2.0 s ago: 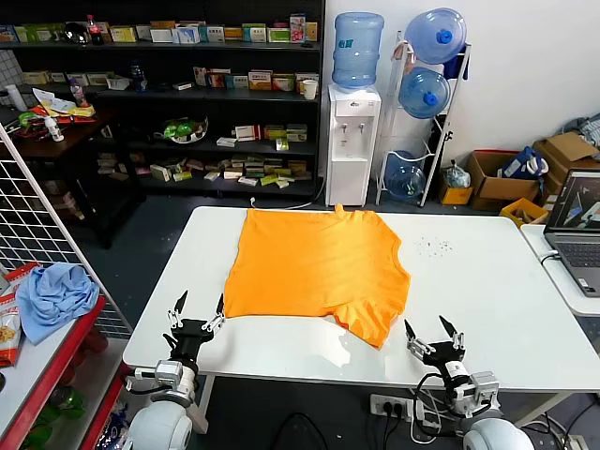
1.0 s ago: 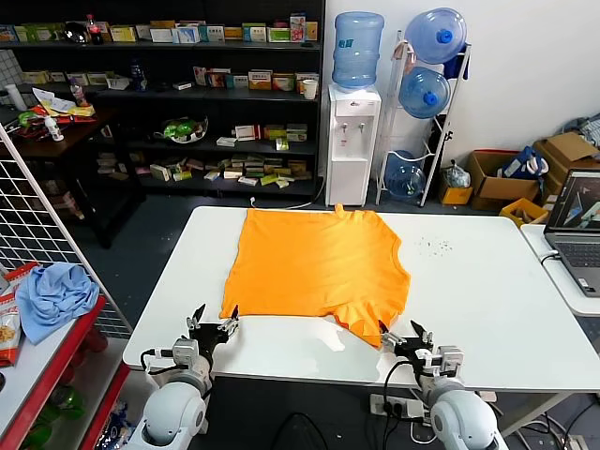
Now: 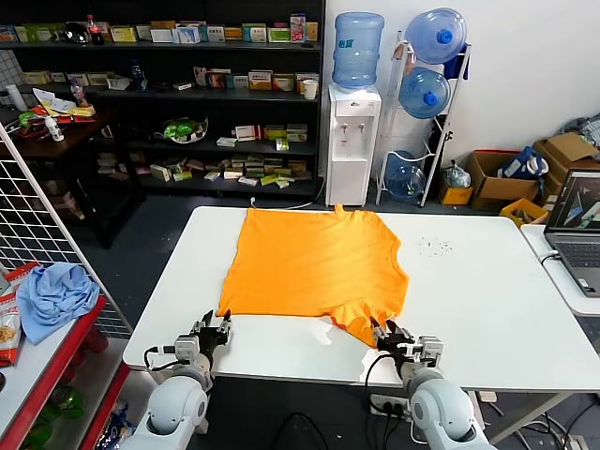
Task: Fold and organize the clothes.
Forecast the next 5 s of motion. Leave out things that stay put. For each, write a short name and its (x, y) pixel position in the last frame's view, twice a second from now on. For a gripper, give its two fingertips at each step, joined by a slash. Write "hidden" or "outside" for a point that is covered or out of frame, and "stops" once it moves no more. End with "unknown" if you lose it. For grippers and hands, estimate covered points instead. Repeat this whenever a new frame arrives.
orange T-shirt: (317, 268) (314, 271) (320, 289) (322, 291) (324, 293) (324, 293) (324, 292) (324, 292) (324, 292) (328, 297) (334, 303)
robot's left gripper: (211, 313)/(228, 313) (219, 315)/(221, 315) (213, 319)/(215, 319) (211, 334)/(213, 334) (220, 311)/(222, 311) (225, 300)/(228, 300) (207, 306)/(230, 308) (200, 314)/(234, 314) (208, 320)/(226, 320) (214, 326)/(216, 326) (218, 326)/(227, 326)
robot's right gripper: (383, 322)/(372, 321) (382, 327)/(380, 327) (407, 352)/(404, 352) (421, 359)/(418, 359) (419, 319)/(416, 319) (412, 302)/(401, 304) (436, 320)/(405, 325) (438, 332)/(405, 337) (423, 338)/(408, 340) (422, 346)/(419, 347) (427, 354)/(424, 355)

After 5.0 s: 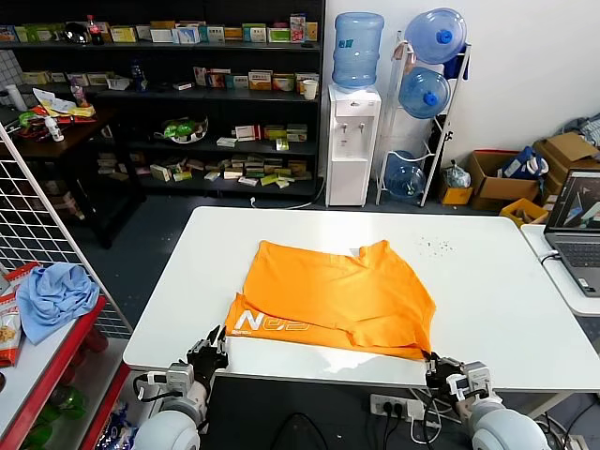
orange T-shirt: (334, 303) (334, 304) (332, 306) (332, 313) (332, 317) (332, 318) (332, 318) (332, 318) (332, 318) (331, 318) (328, 314)
robot's left gripper: (218, 326)/(227, 326) (212, 326)/(240, 327) (217, 330)/(228, 331) (225, 347)/(227, 347) (219, 349)/(235, 351) (215, 315)/(250, 321) (230, 272)/(262, 278) (237, 253)/(266, 257) (243, 254)/(271, 258) (250, 260)/(263, 262) (249, 262)/(251, 263)
robot's right gripper: (427, 354)/(424, 355) (426, 357)/(423, 357) (426, 356)/(423, 357) (431, 365)/(428, 366) (450, 364)/(427, 370) (462, 319)/(425, 324) (449, 280)/(417, 282) (432, 265)/(403, 265) (413, 268)/(392, 268) (398, 271)/(394, 271) (400, 264)/(398, 264)

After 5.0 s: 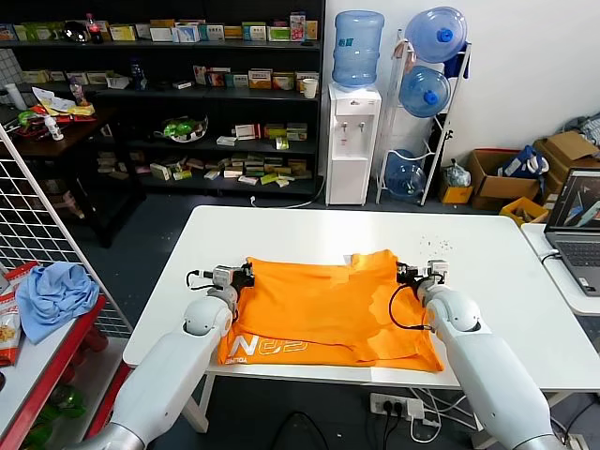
orange T-shirt: (328, 314) (327, 320) (326, 330) (325, 336) (325, 336) (325, 336) (318, 334) (283, 327) (261, 319) (271, 319) (289, 320)
robot's left gripper: (249, 262)/(251, 263) (238, 266)/(240, 266) (235, 295)/(237, 296) (229, 314)/(235, 316) (218, 323)/(243, 326) (225, 330)/(247, 331) (234, 328)/(238, 328) (187, 308)/(189, 308) (169, 290)/(172, 290) (241, 293)/(243, 294) (301, 296)/(305, 296)
robot's right gripper: (400, 264)/(398, 264) (411, 275)/(409, 275) (419, 308)/(416, 309) (419, 332)/(408, 335) (426, 338)/(394, 346) (426, 341)/(391, 350) (425, 337)/(391, 346) (427, 324)/(392, 332) (432, 320)/(396, 328) stops

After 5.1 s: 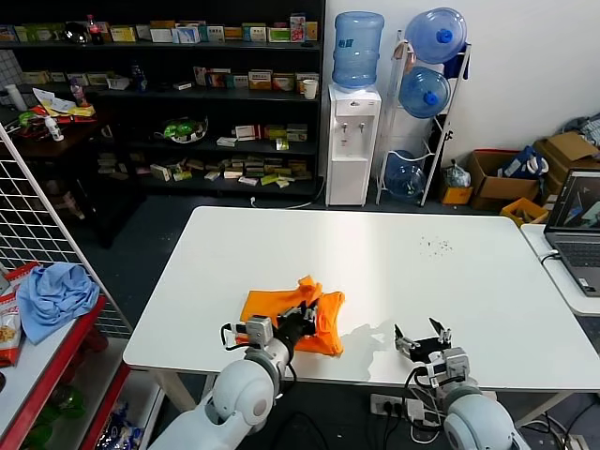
orange T-shirt: (292, 321) (292, 322) (292, 323) (291, 322) (291, 322) (291, 322) (244, 311) (185, 297) (126, 283) (123, 289) (154, 287)
robot's left gripper: (310, 298)/(317, 299) (311, 301)/(338, 303) (254, 304)/(285, 307) (235, 311)/(264, 311) (241, 313)/(264, 312) (254, 312)/(260, 312) (237, 309)/(239, 309) (164, 293)/(167, 293) (86, 264)/(90, 265) (89, 260)/(92, 261) (158, 268)/(161, 268)
robot's right gripper: (432, 322)/(397, 328) (431, 319)/(396, 326) (433, 320)/(398, 328) (435, 322)/(400, 329) (436, 321)/(401, 329) (436, 320)/(401, 327) (432, 319)/(397, 327) (427, 313)/(392, 322) (425, 312)/(391, 320) (424, 313)/(389, 321) (428, 315)/(393, 323)

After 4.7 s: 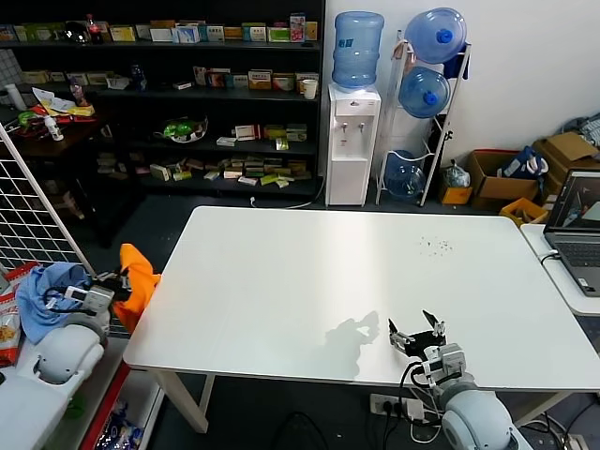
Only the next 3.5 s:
orange T-shirt: (134, 290) (167, 285) (210, 292) (265, 294) (298, 298) (304, 299) stops
robot's left gripper: (115, 263)/(118, 264) (182, 274)/(185, 275) (235, 283)/(238, 283) (303, 284)/(306, 284) (339, 284)/(352, 282) (271, 278)/(302, 278) (210, 285)/(244, 292) (194, 286)/(230, 296)
robot's right gripper: (425, 314)/(390, 322) (429, 314)/(394, 322) (434, 313)/(399, 320) (447, 312)/(411, 319) (456, 308)/(419, 314) (452, 306)/(415, 313) (447, 299)/(411, 304) (444, 297)/(407, 301)

